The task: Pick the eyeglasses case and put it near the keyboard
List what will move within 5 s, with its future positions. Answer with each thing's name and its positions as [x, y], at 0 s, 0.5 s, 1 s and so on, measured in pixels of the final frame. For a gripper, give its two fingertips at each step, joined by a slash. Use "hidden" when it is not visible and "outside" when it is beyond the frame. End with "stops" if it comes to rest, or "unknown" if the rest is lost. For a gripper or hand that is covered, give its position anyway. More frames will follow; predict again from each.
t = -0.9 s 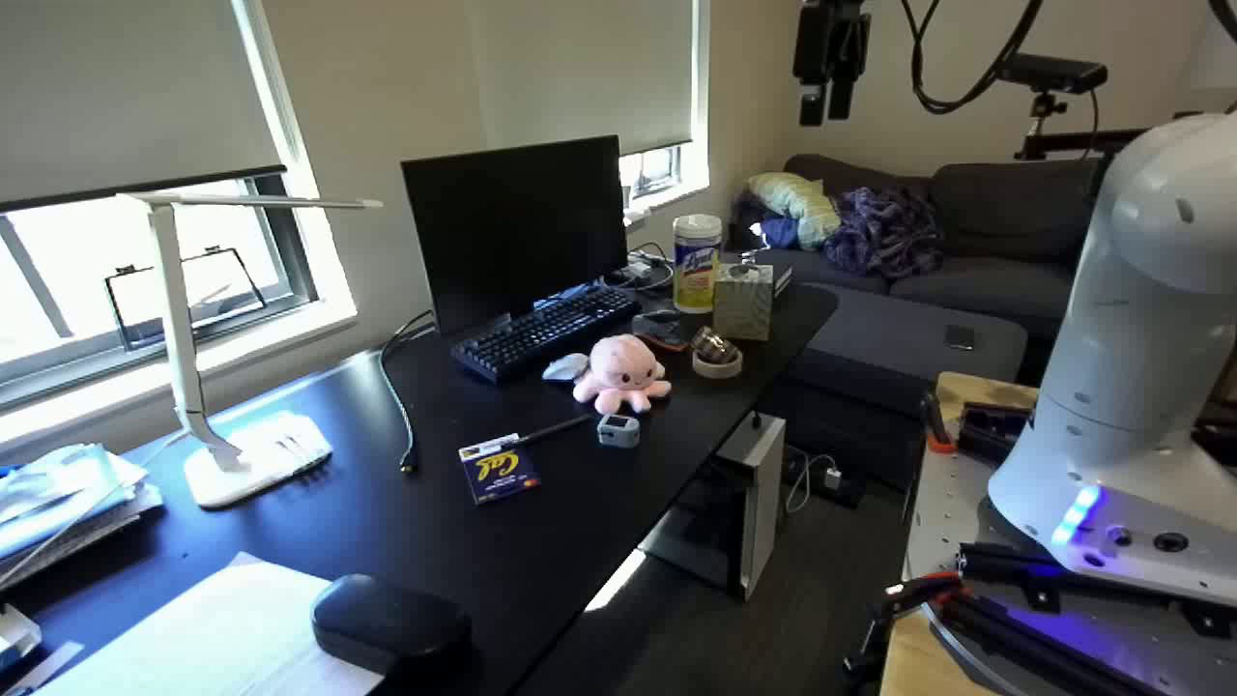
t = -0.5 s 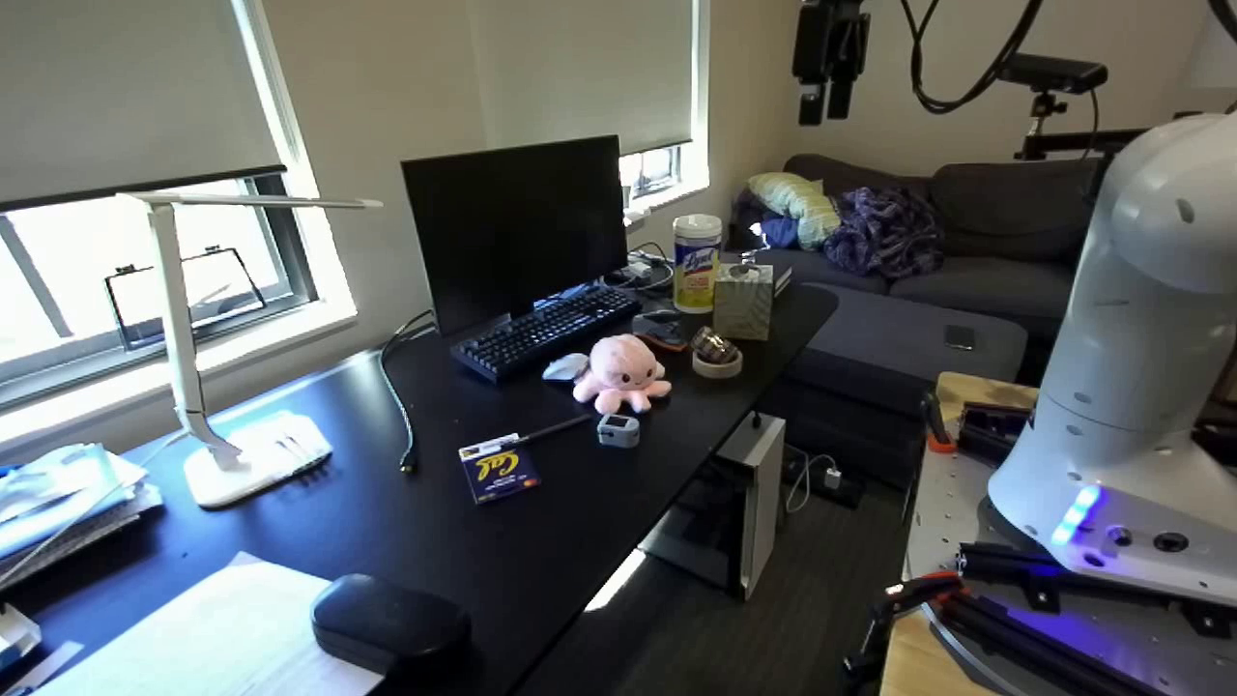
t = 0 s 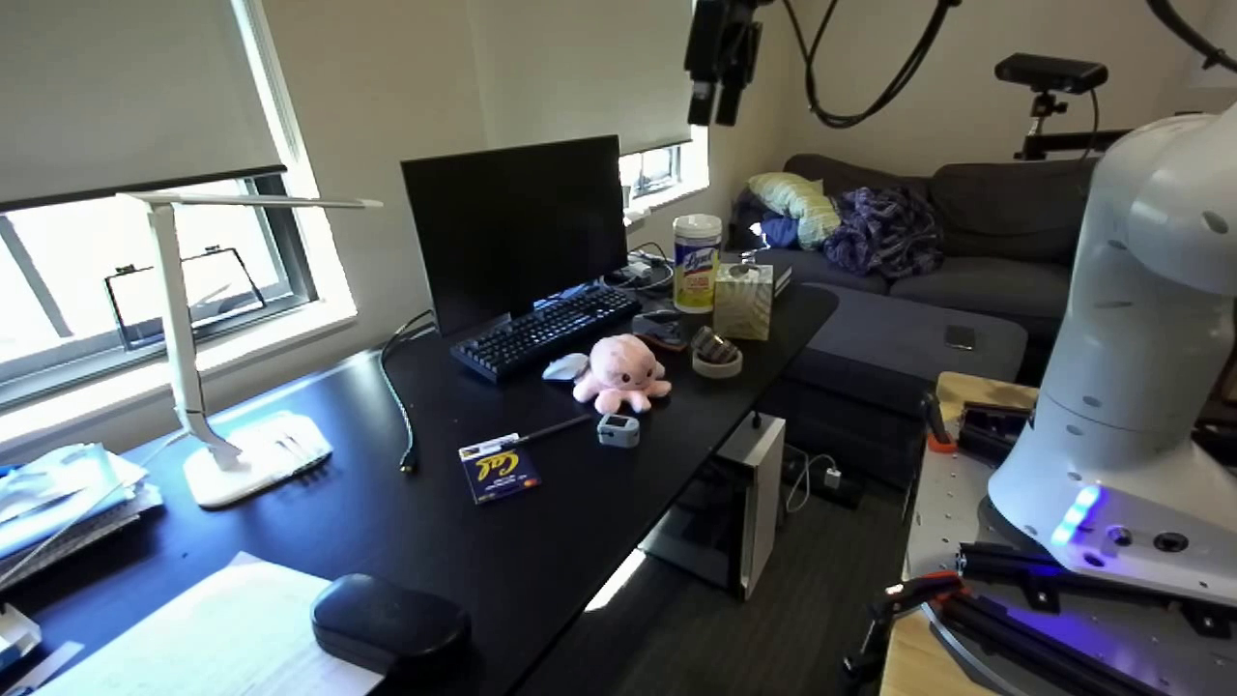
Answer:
black eyeglasses case: [390, 626] [390, 626] [390, 626] [390, 626] [390, 626] [390, 626] [390, 626] [377, 634] [375, 598] [392, 497] [415, 439]
gripper: [731, 123]/[705, 124] [589, 207]/[566, 216] [502, 290]/[476, 307] [494, 338]/[466, 359] [429, 486]/[376, 527] [414, 548]/[355, 613] [406, 565]/[348, 636] [373, 596]/[324, 655] [370, 570]/[321, 624] [391, 474]/[339, 512] [419, 395]/[364, 415]

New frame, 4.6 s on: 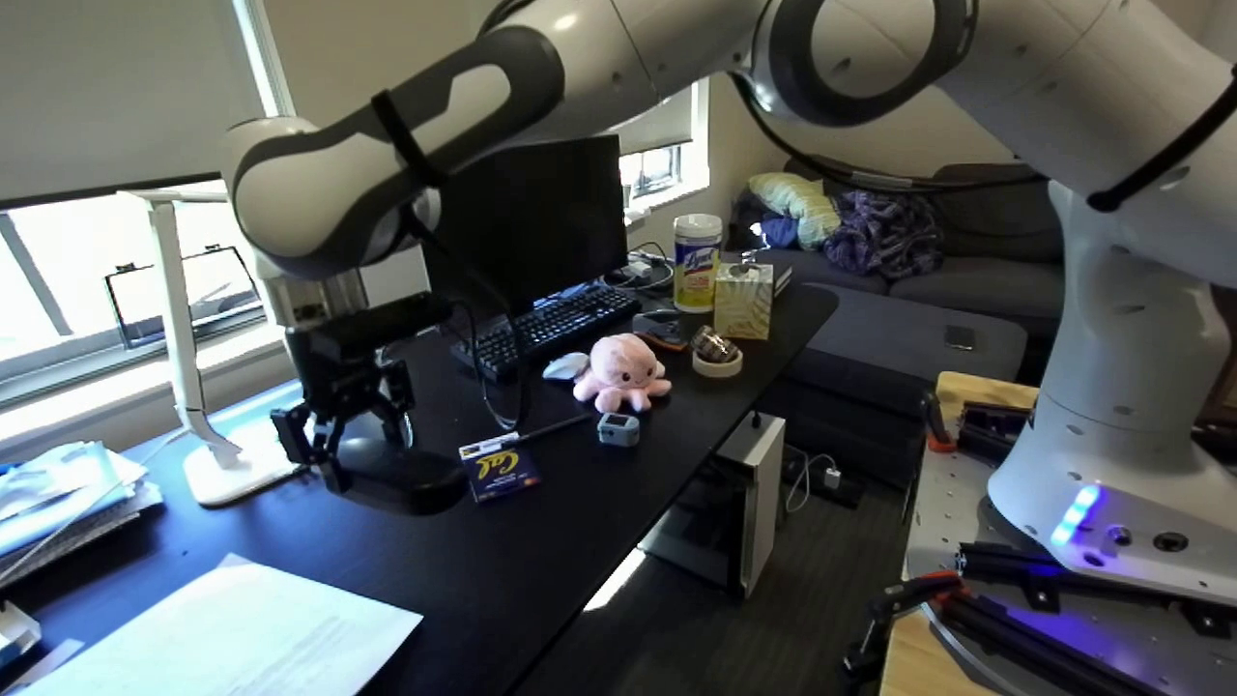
black eyeglasses case: [396, 476] [420, 429] [443, 383] [542, 336] [599, 305] [642, 257] [668, 228] [678, 256] [684, 275] [686, 288] [678, 313]
gripper: [397, 455]/[344, 489] [420, 393]/[365, 413] [432, 381]/[380, 400] [554, 324]/[509, 336] [603, 303]/[559, 312] [649, 232]/[618, 251] [662, 212]/[637, 231] [676, 238]/[652, 257] [681, 263]/[658, 281] [684, 274]/[662, 292] [679, 269]/[652, 292]

